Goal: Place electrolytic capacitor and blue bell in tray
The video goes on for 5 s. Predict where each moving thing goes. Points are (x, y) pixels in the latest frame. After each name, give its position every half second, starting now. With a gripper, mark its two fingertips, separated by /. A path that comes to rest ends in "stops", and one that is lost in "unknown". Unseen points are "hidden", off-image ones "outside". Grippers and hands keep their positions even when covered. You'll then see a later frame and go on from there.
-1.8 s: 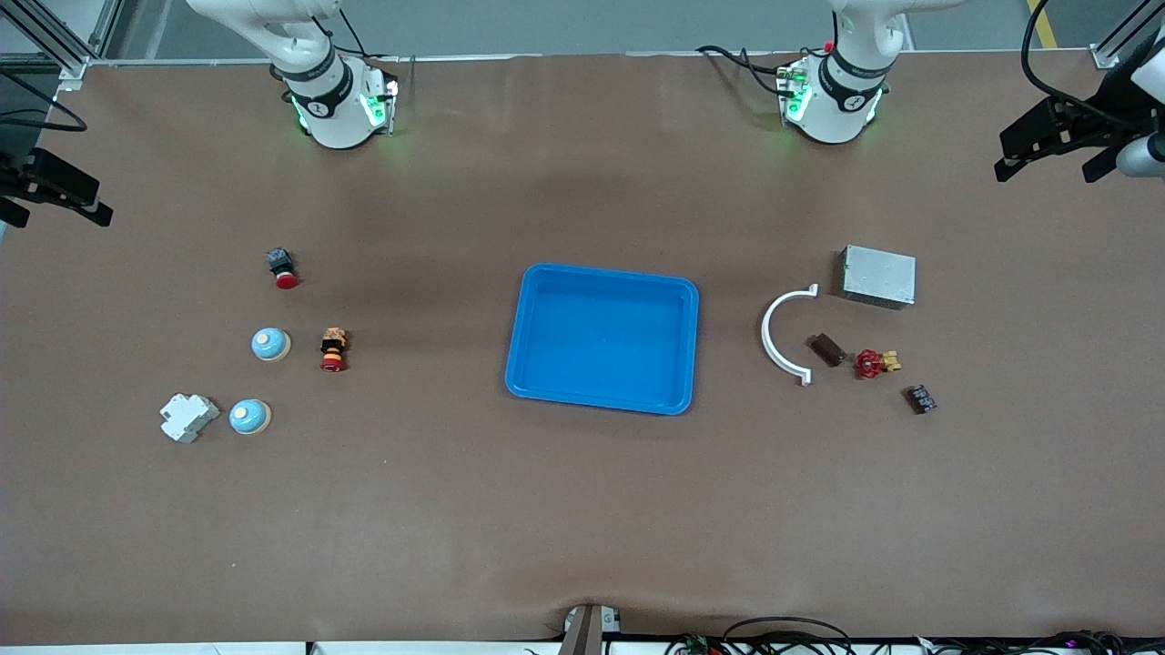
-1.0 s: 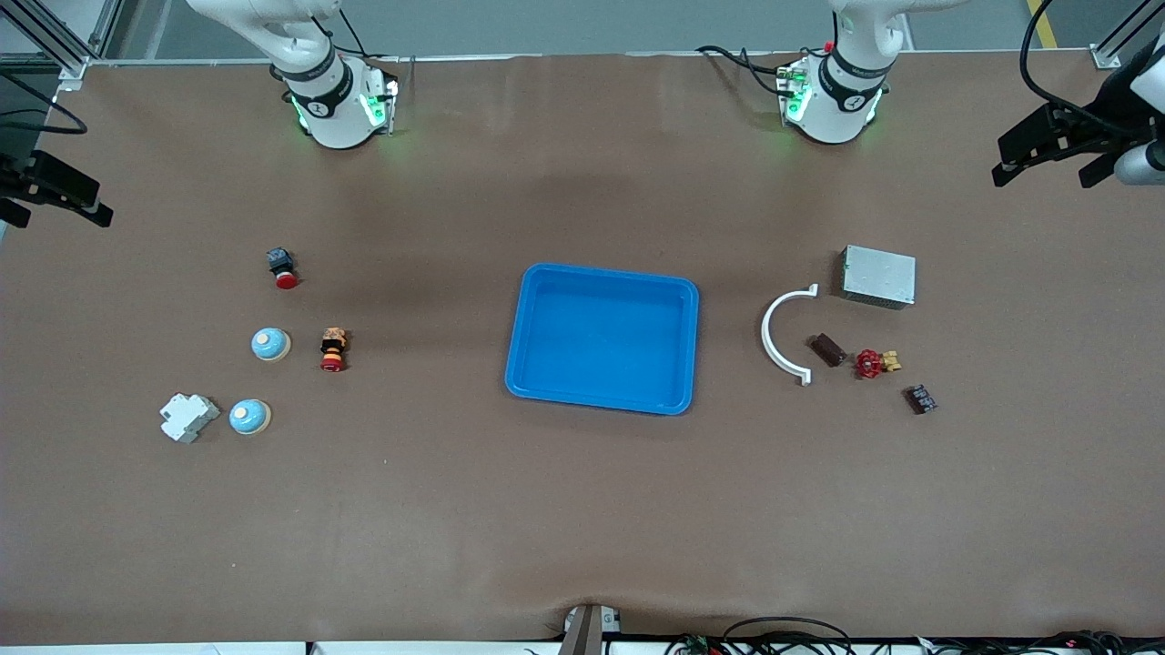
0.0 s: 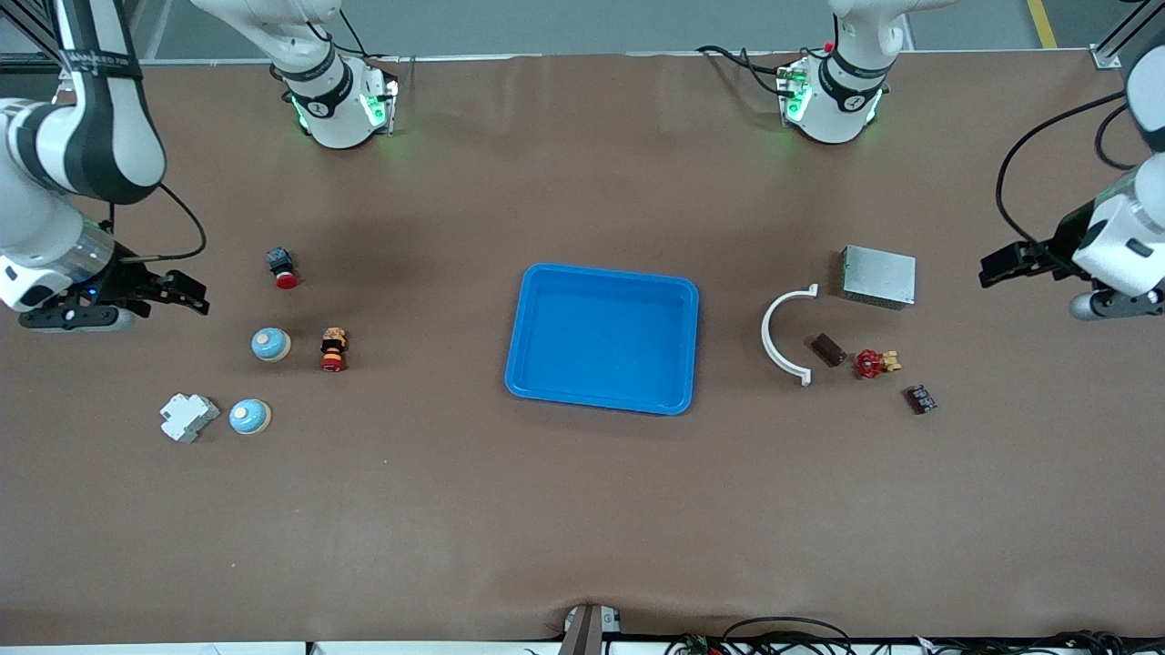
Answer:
blue bell: (269, 344) (269, 344) (269, 344) (269, 344) (269, 344) (269, 344) (269, 344) (269, 344) (269, 344) (272, 345) (295, 323)
black electrolytic capacitor: (921, 398) (921, 398) (921, 398) (921, 398) (921, 398) (921, 398) (930, 397) (879, 375) (786, 340) (708, 324) (673, 318)
robot's left gripper: (986, 280)/(1052, 273) (945, 307)/(1003, 300) (931, 333)/(981, 320) (911, 362)/(954, 343) (913, 393)/(953, 373) (909, 406)/(933, 394) (924, 408)/(937, 401) (883, 384)/(898, 376) (775, 341)/(790, 331) (696, 322)/(707, 308) (664, 320)/(673, 306)
robot's right gripper: (149, 312)/(203, 310) (184, 328)/(235, 326) (219, 347)/(266, 346) (238, 356)/(283, 356) (246, 351)/(290, 351) (249, 344)/(293, 344) (249, 341)/(292, 341) (241, 339)/(286, 339) (248, 340)/(282, 340) (250, 344)/(279, 344) (269, 321)/(299, 322)

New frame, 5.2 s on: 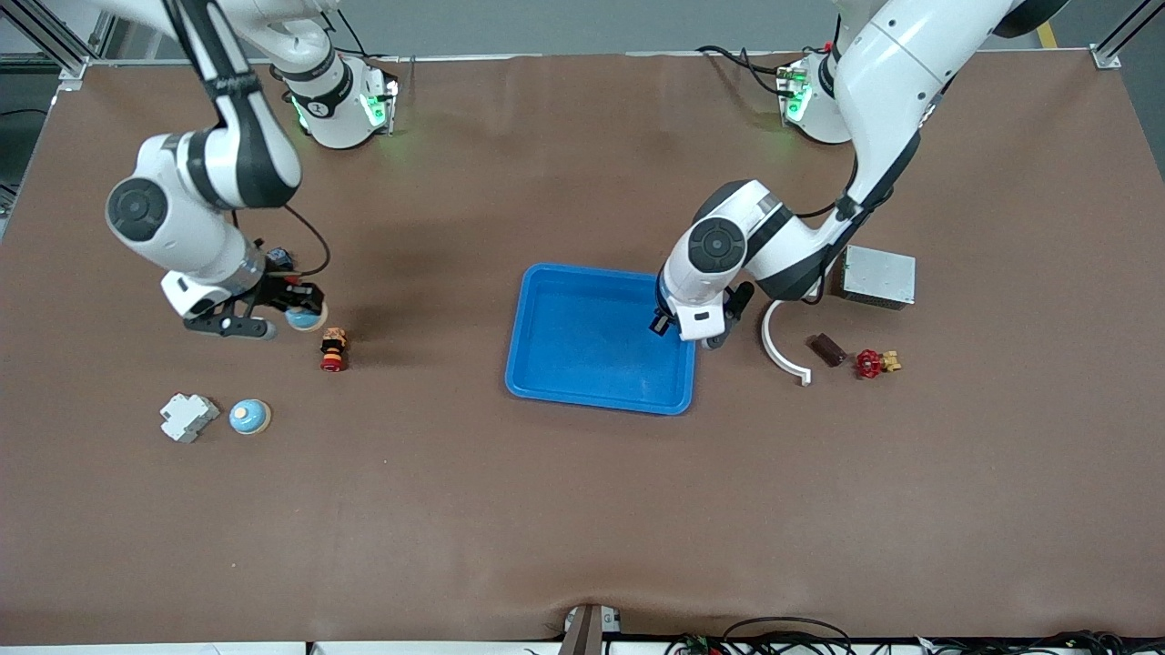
blue bell: (306, 313) (397, 297) (488, 281) (537, 288) (555, 300) (563, 305) (570, 306) stops
dark brown electrolytic capacitor: (826, 349) (826, 349) (826, 349) (826, 349) (826, 349) (826, 349) (827, 349) (825, 349) (777, 342) (709, 342) (664, 343)
robot's left gripper: (662, 320)/(671, 306) (664, 329)/(677, 308) (698, 353)/(721, 308) (795, 368)/(824, 323) (834, 378)/(862, 338) (822, 376)/(847, 343) (826, 366)/(839, 348) (828, 361)/(838, 348) (792, 356)/(802, 343) (706, 354)/(713, 339) (665, 355)/(670, 340)
robot's right gripper: (285, 307)/(316, 310) (393, 275)/(423, 284) (476, 259)/(504, 272) (528, 276)/(553, 291) (543, 286)/(567, 302) (549, 293)/(573, 309) (560, 292)/(583, 308) (562, 293)/(585, 310) stops

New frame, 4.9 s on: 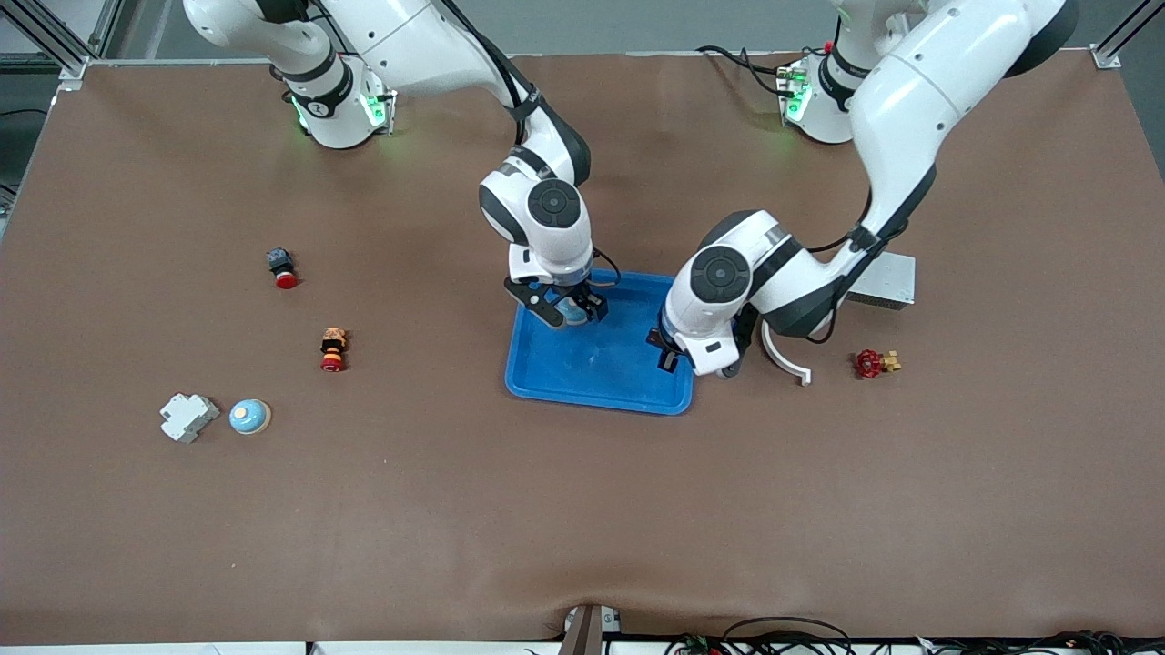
robot's left gripper: (667, 354)/(673, 339) (664, 357)/(670, 343) (667, 374)/(677, 345) (691, 391)/(716, 348) (769, 376)/(812, 335) (887, 343)/(948, 312) (945, 289)/(1022, 268) (976, 253)/(1052, 239) (1007, 206)/(1086, 196) (1011, 192)/(1090, 182) (1000, 194)/(1078, 185)
robot's right gripper: (558, 290)/(590, 314) (535, 306)/(573, 332) (406, 353)/(454, 376) (276, 386)/(331, 398) (195, 416)/(251, 421) (196, 425)/(248, 429) (204, 424)/(251, 427) (216, 423)/(262, 425) (221, 420)/(267, 421) (222, 421)/(267, 421) (231, 422)/(261, 421)

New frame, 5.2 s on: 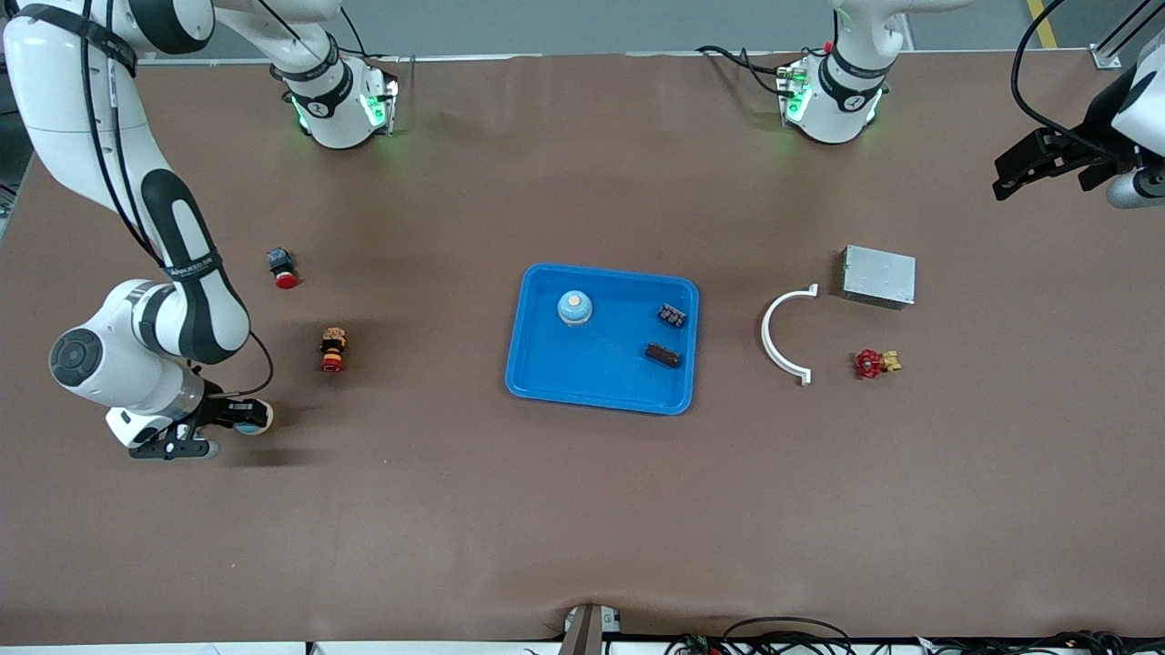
blue bell: (253, 417) (258, 409) (357, 392) (440, 377) (512, 364) (544, 358) (552, 358) (558, 358) stops
robot's left gripper: (999, 194)/(1077, 185) (1000, 196)/(1078, 187) (998, 197)/(1076, 188) (998, 200)/(1076, 191) (997, 201)/(1075, 192) (988, 202)/(1066, 195) (981, 205)/(1059, 198) (981, 205)/(1059, 198) (980, 205)/(1058, 198) (971, 204)/(1049, 198) (971, 204)/(1049, 198)
robot's right gripper: (231, 422)/(261, 421) (236, 415)/(266, 415) (324, 398)/(355, 407) (428, 369)/(458, 384) (515, 350)/(541, 367) (532, 341)/(557, 358) (540, 346)/(564, 364) (548, 349)/(571, 366) (546, 346)/(576, 368) (543, 345)/(579, 372) (501, 352)/(545, 376)

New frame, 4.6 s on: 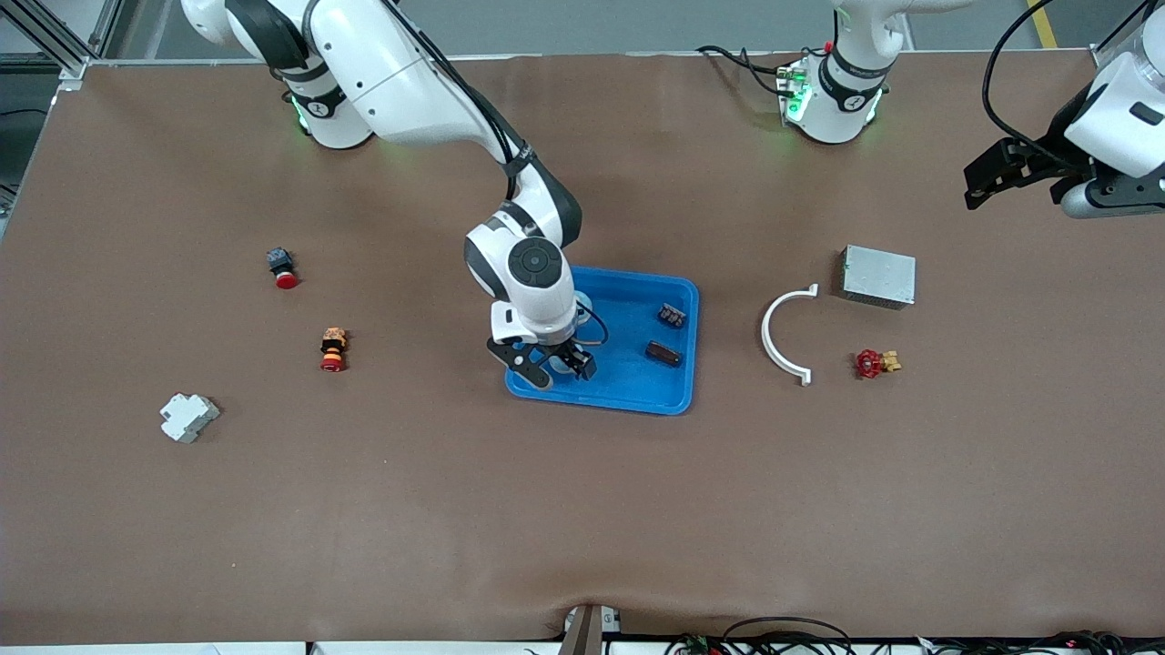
robot's left gripper: (971, 204)/(1049, 198) (971, 204)/(1049, 198) (969, 204)/(1047, 198) (963, 203)/(1042, 198) (964, 203)/(1043, 198) (962, 198)/(1040, 194) (964, 186)/(1043, 181) (965, 174)/(1044, 169) (966, 176)/(1045, 170) (968, 186)/(1047, 182) (967, 185)/(1047, 183)
robot's right gripper: (542, 347)/(578, 373) (481, 357)/(527, 378) (375, 377)/(430, 389) (251, 361)/(313, 373) (127, 344)/(196, 345) (75, 293)/(147, 291) (44, 263)/(122, 257) (31, 241)/(111, 236) (24, 228)/(98, 228) stops

